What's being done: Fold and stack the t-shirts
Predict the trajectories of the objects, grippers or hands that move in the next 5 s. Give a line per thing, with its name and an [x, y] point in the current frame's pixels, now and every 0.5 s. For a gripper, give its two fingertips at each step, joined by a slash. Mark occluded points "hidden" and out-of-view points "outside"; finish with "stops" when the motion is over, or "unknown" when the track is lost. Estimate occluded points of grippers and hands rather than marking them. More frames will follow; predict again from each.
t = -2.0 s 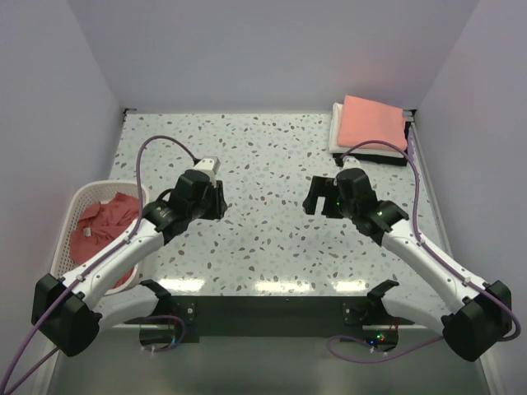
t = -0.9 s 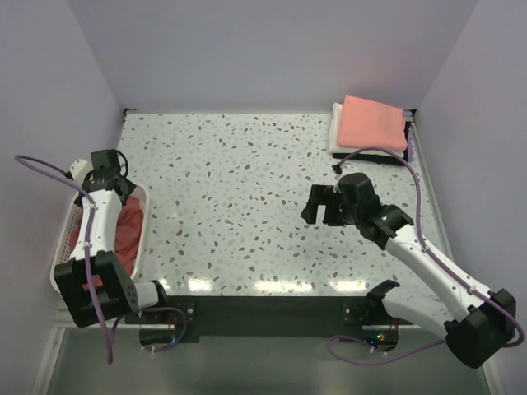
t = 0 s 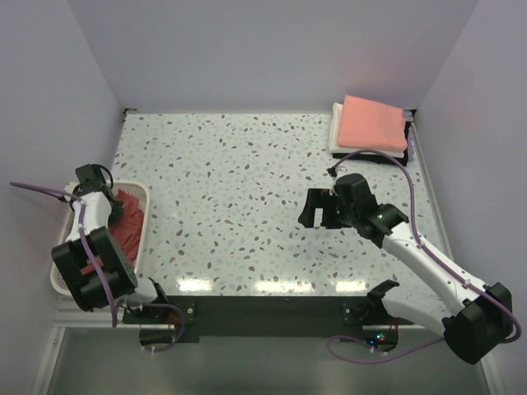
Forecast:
red t-shirt: [109, 235] [110, 193] [160, 103] [230, 180] [256, 220] [251, 221] stops
robot's left gripper: [116, 221]/[116, 220] [92, 155]/[92, 155] [140, 61]/[140, 60] [242, 145]/[242, 145] [232, 237]/[233, 237] [219, 234]/[224, 232] [218, 216]/[227, 214] [244, 202]/[257, 201] [238, 208]/[250, 207] [239, 202]/[252, 201] [238, 206]/[245, 205]
robot's right gripper: [299, 219]/[324, 219] [295, 220]/[319, 219] [295, 219]/[319, 218] [299, 217]/[324, 217] [300, 223]/[323, 227] [295, 222]/[313, 227] [301, 225]/[306, 226] stops

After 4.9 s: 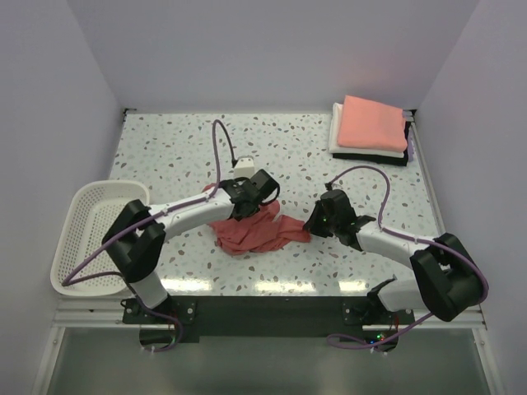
red t-shirt: [252, 222] [250, 222] [247, 200] [243, 177] [254, 169] [262, 146] [240, 60] [258, 158] [259, 177] stops
robot's left gripper: [239, 205]/[247, 204] [231, 206]/[231, 206] [192, 169]/[192, 169] [147, 143]/[147, 143] [131, 133]/[131, 133] [170, 57]/[170, 57] [143, 8]/[143, 8] [185, 191]/[190, 187] [169, 218]/[180, 205] [156, 222]/[166, 207] [170, 217]/[180, 206]
robot's right gripper: [304, 227]/[305, 228] [306, 226]/[306, 226] [316, 192]/[316, 192] [360, 137]/[360, 137] [392, 101]/[392, 101] [360, 52]/[360, 52] [370, 28]/[370, 29] [346, 203]/[349, 205] [346, 206]/[358, 216] [342, 206]/[354, 215] [337, 207]/[350, 216]

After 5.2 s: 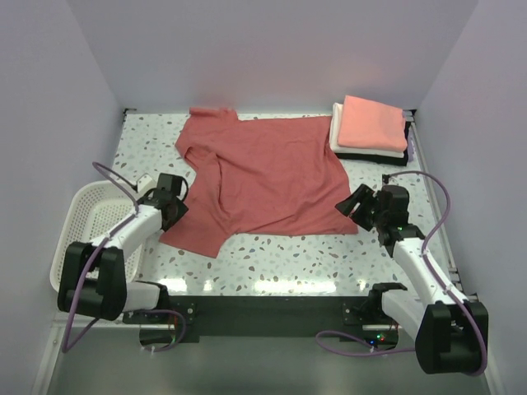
red t-shirt: [259, 178] [259, 178] [258, 180] [257, 182] [254, 181] [254, 181] [253, 183] [253, 190] [253, 196] [254, 192] [255, 185]
robot's left gripper: [169, 222]/[179, 211] [178, 227]/[179, 226] [180, 241]/[180, 241] [182, 244]/[182, 244] [180, 237]/[180, 237] [178, 236]/[178, 236] [175, 240]/[175, 240] [166, 245]/[166, 245] [162, 251]/[162, 251] [178, 226]/[178, 226] [184, 195]/[184, 195]
robot's right gripper: [337, 205]/[349, 214] [336, 206]/[349, 215] [335, 208]/[348, 217] [337, 214]/[349, 222] [351, 224]/[361, 231] [351, 232]/[356, 235] [355, 230]/[355, 230] [360, 236]/[360, 236] [365, 240]/[365, 240] [356, 223]/[356, 223] [347, 198]/[347, 198]

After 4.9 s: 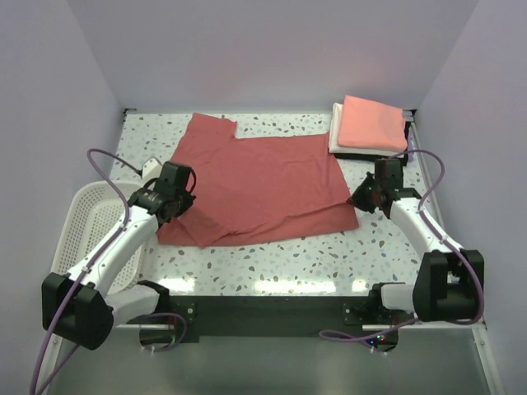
robot's left gripper: [186, 202]/[186, 202] [176, 190]/[176, 190] [174, 187]/[174, 187] [178, 183]/[178, 183] [176, 180]/[189, 168] [181, 212]/[195, 198] [180, 212]/[195, 198] [191, 194]/[191, 193] [198, 178]/[198, 178] [201, 169]/[201, 169] [202, 169]/[212, 160]
robot's right gripper: [349, 200]/[349, 200] [347, 194]/[347, 194] [350, 193]/[350, 193] [347, 194]/[347, 194] [331, 186]/[340, 192] [299, 196]/[310, 199] [297, 198]/[308, 201] stops

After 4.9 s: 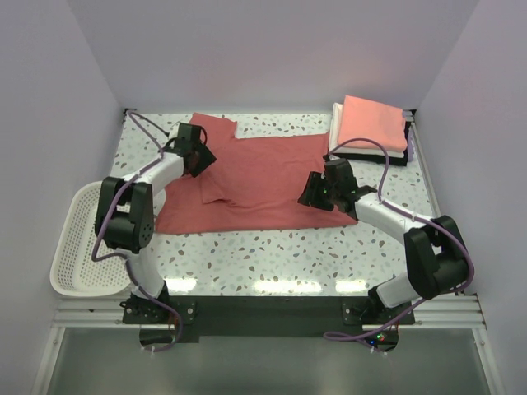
robot's left gripper: [203, 169]/[213, 160] [178, 188]/[190, 174] [173, 215]/[174, 214] [173, 219]/[173, 218] stops
robot's right gripper: [299, 201]/[310, 203] [243, 198]/[255, 194] [214, 212]/[222, 208] [218, 195]/[226, 192] [224, 195]/[232, 191] [213, 203]/[220, 199] [216, 196]/[224, 192] [199, 199]/[206, 194] [201, 203]/[207, 199] [207, 197]/[208, 197] [215, 187]/[216, 187]

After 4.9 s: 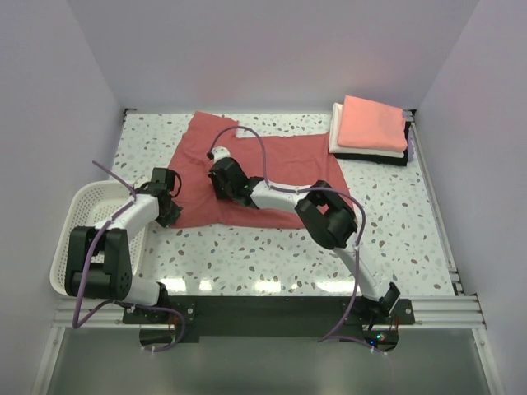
red t-shirt: [255, 178] [255, 178] [255, 178] [255, 178] [255, 178] [255, 178] [254, 179] [253, 182] [256, 190] stops
robot's left gripper: [172, 222]/[173, 221] [171, 223]/[172, 222] [164, 225]/[165, 224] [163, 225]/[164, 224] [165, 212]/[166, 210] [185, 210]/[186, 208] [171, 227]/[173, 225] [166, 236]/[168, 234] [165, 231]/[167, 230] [177, 206]/[179, 204] [175, 224]/[176, 222]
robot's right gripper: [215, 188]/[215, 188] [211, 183]/[211, 183] [223, 169]/[224, 169] [231, 168]/[232, 168] [240, 173]/[249, 173] [274, 167]/[288, 169] [320, 200]/[333, 205] [324, 207]/[336, 213] [331, 225]/[344, 232] [314, 167]/[327, 173] [313, 191]/[325, 197]

